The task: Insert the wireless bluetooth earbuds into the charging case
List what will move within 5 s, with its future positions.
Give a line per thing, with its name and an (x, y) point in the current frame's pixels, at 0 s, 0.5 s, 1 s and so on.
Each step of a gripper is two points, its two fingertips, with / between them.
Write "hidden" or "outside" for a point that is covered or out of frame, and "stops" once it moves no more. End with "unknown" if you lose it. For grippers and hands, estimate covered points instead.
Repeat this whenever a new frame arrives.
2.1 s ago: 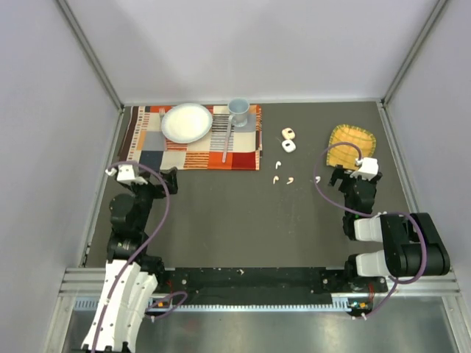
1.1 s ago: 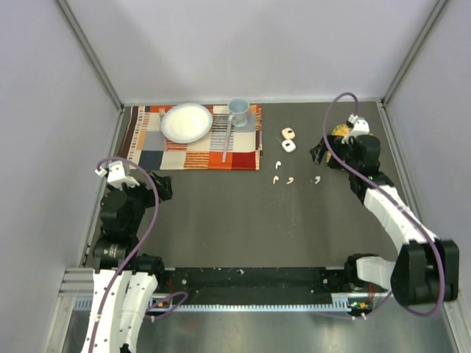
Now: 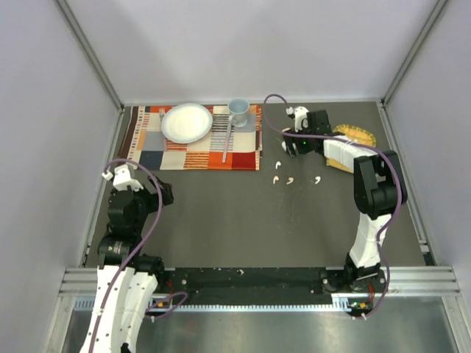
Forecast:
white charging case: (288, 146) (288, 146) hidden (288, 147) (288, 149) (265, 144) (261, 180) (255, 182) (259, 188) (265, 192) (262, 193)
robot's left gripper: (145, 193)/(169, 184) (144, 192)/(168, 184) (144, 192)/(168, 184) (144, 193)/(167, 184) (143, 193)/(166, 183) (159, 185)/(180, 178) (186, 183)/(202, 181) (204, 191)/(219, 194) (221, 183)/(236, 188) (234, 179)/(247, 185) (249, 187)/(261, 194)
robot's right gripper: (287, 152)/(302, 145) (285, 150)/(297, 143) (285, 152)/(295, 145) (286, 152)/(292, 146) (287, 155)/(295, 151) (265, 149)/(272, 143) (260, 188)/(267, 180) (256, 189)/(260, 179) (262, 193)/(267, 182) (264, 198)/(268, 187) (261, 201)/(265, 189)

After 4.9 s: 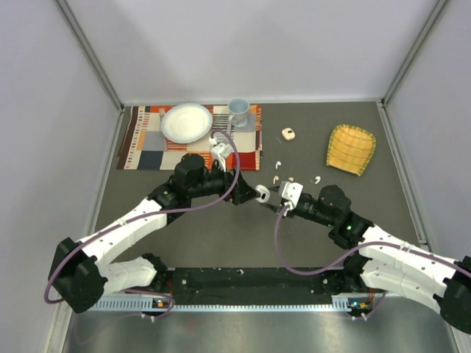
white charging case: (262, 193) (262, 193) (261, 189) (261, 188) (261, 188) (254, 185) (230, 180) (228, 180) (229, 182) (230, 183) (232, 185)
robot's left gripper: (247, 187)/(259, 193) (257, 187)/(266, 192) (252, 188)/(263, 195) (253, 189)/(262, 194) (257, 190)/(263, 193) (255, 187)/(259, 189) (226, 181)/(231, 185) (229, 182)/(233, 188) (230, 180)/(234, 186) (236, 186)/(239, 192) (234, 185)/(238, 191)
robot's right gripper: (261, 201)/(265, 189) (261, 200)/(265, 189) (260, 196)/(264, 185) (259, 195)/(264, 184) (259, 196)/(264, 185) (258, 197)/(268, 178) (262, 162)/(284, 149) (241, 186)/(249, 193) (243, 181)/(243, 192) (237, 176)/(236, 187) (233, 182)/(231, 191)

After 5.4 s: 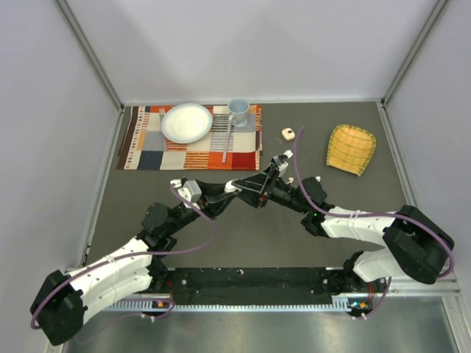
white charging case: (233, 186) (233, 186) (233, 187) (234, 187) (235, 187) (235, 186) (235, 186) (235, 187) (232, 189) (227, 192) (225, 193)
robot's right gripper: (232, 183)/(231, 189) (234, 181)/(233, 187) (233, 184)/(232, 190) (233, 184)/(233, 190) (234, 184)/(233, 190) (235, 183)/(233, 189) (235, 184)/(233, 190) (235, 184)/(234, 190) (235, 184)/(234, 189) (242, 181)/(246, 182) (246, 197)/(261, 187)

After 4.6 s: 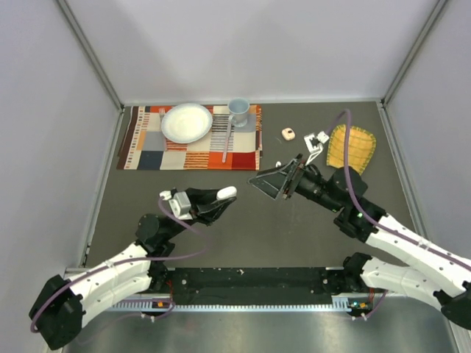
white charging case: (226, 193) (226, 194) (229, 196) (228, 198) (227, 201) (220, 201) (212, 201) (206, 201) stops
robot's left gripper: (231, 189)/(235, 196) (232, 189)/(236, 196) (234, 192)/(237, 198) (235, 194)/(238, 201) (234, 200)/(236, 208) (222, 198)/(226, 205) (211, 198)/(215, 205) stops
robot's right gripper: (248, 179)/(257, 173) (245, 201)/(259, 190) (238, 201)/(251, 190) (234, 199)/(248, 189) (226, 182)/(241, 172) (258, 154)/(280, 151) (312, 161)/(333, 173) (316, 168)/(334, 179) (314, 173)/(327, 181) stops

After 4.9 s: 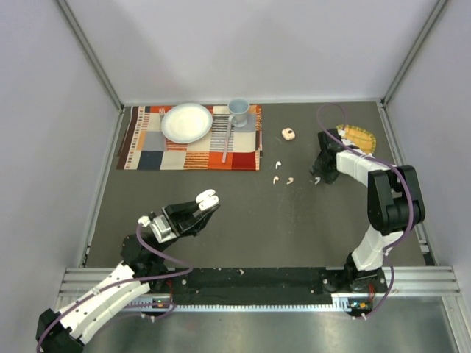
white earbud: (317, 179) (317, 179) (317, 179) (317, 180) (317, 180) (317, 180) (314, 180) (307, 184) (301, 192) (296, 198) (296, 197)
robot's right gripper: (316, 175)/(325, 180) (317, 176)/(324, 180) (318, 176)/(324, 180) (317, 177)/(323, 180) (316, 177)/(323, 180) (316, 177)/(321, 179) (316, 177)/(319, 179) (299, 183)/(303, 184) (294, 193)/(300, 193) stops

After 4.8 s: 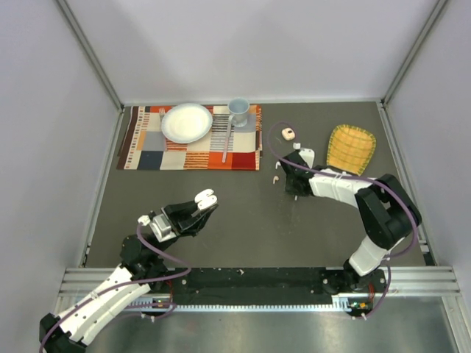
white earbud: (296, 197) (296, 197) (296, 198) (297, 199) (298, 204) hidden (258, 183) (242, 186) (223, 189) (217, 194) (215, 195)
robot's right gripper: (291, 191)/(298, 192) (292, 192)/(298, 192) (294, 193)/(299, 193) (296, 193)/(299, 194) (297, 197)/(300, 197) (288, 177)/(291, 177) (269, 174)/(272, 173) (234, 187)/(236, 185) (222, 188)/(224, 185) (216, 193)/(218, 190) (216, 192)/(218, 189)

